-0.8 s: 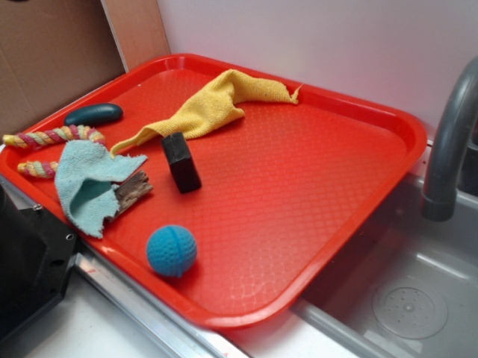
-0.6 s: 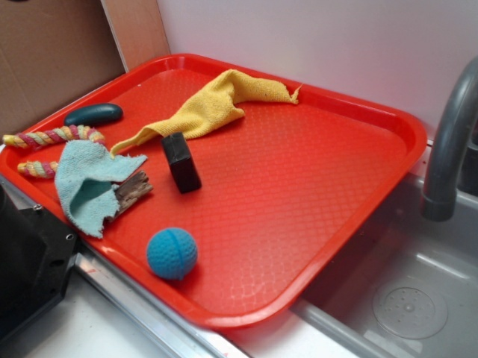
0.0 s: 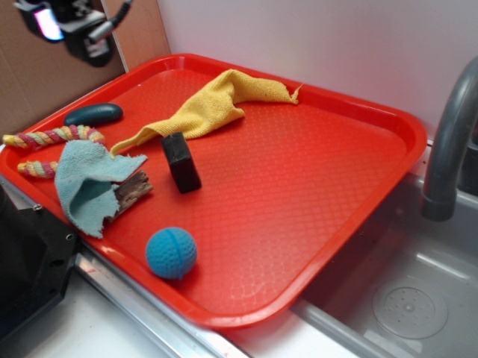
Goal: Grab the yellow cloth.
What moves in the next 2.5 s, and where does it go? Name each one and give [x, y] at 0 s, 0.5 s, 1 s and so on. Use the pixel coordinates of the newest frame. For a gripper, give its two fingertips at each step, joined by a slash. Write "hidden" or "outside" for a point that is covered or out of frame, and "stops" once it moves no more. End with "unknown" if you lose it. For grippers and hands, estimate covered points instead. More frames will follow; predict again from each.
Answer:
yellow cloth: [215, 105] [215, 105] [215, 105] [218, 106] [212, 106] [147, 77]
robot's right gripper: [61, 42]/[98, 59] [138, 62]/[170, 77] [193, 84]/[225, 97] [222, 105]/[254, 114] [226, 107]/[243, 112] [167, 73]/[176, 75]

